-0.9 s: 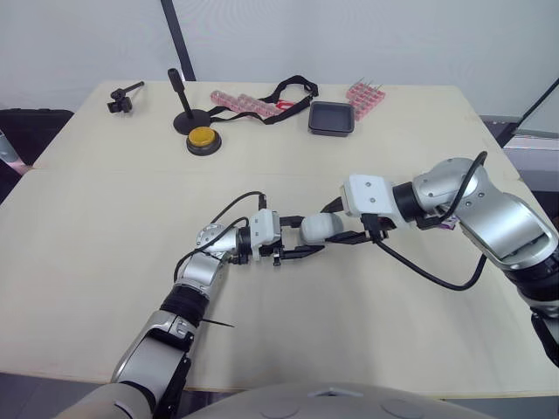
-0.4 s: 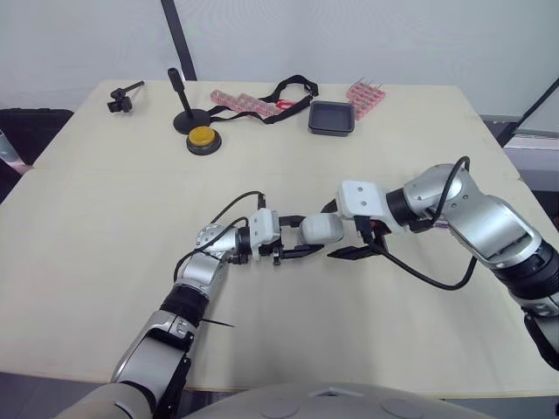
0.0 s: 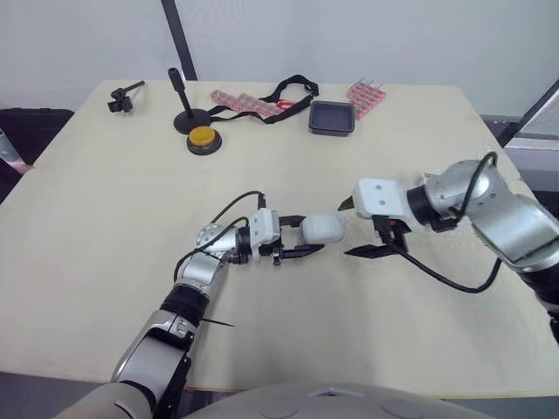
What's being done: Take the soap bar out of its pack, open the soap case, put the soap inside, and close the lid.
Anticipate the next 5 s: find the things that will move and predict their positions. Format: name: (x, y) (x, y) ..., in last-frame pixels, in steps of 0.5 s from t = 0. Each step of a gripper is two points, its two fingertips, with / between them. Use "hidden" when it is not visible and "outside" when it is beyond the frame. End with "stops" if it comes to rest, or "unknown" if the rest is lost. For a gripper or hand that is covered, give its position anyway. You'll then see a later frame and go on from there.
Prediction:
right gripper: (337, 210)/(343, 253) (356, 176)/(355, 207) (332, 207)/(331, 209) (327, 226)/(326, 229) (326, 224)/(325, 227) (329, 219)/(328, 222) (331, 218)/(331, 221) (331, 218)/(330, 221) (327, 217)/(326, 220) (323, 216)/(322, 219) (319, 215)/(318, 218)

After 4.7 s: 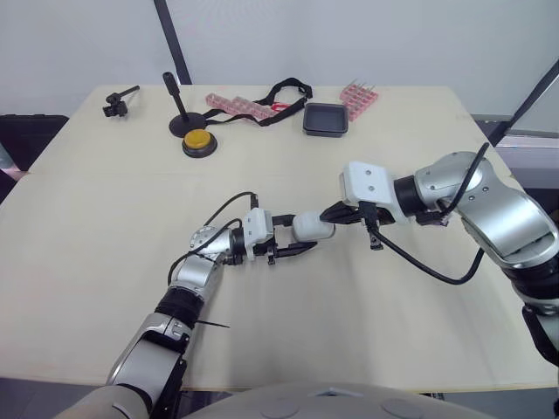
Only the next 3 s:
white soap case: (314, 227) (315, 226) (316, 226) (317, 226) (313, 222) (304, 219) (295, 223)
left gripper: (314, 219)/(317, 244) (315, 218)/(319, 242) (316, 218)/(320, 241) (316, 217)/(320, 241) (313, 215)/(317, 238) (305, 215)/(309, 232) (297, 218)/(300, 226)
right gripper: (321, 216)/(320, 218) (318, 215)/(318, 218) (316, 215)/(315, 218) (312, 222)/(311, 225) (309, 211)/(309, 214) (328, 187)/(323, 198) (362, 190)/(350, 218)

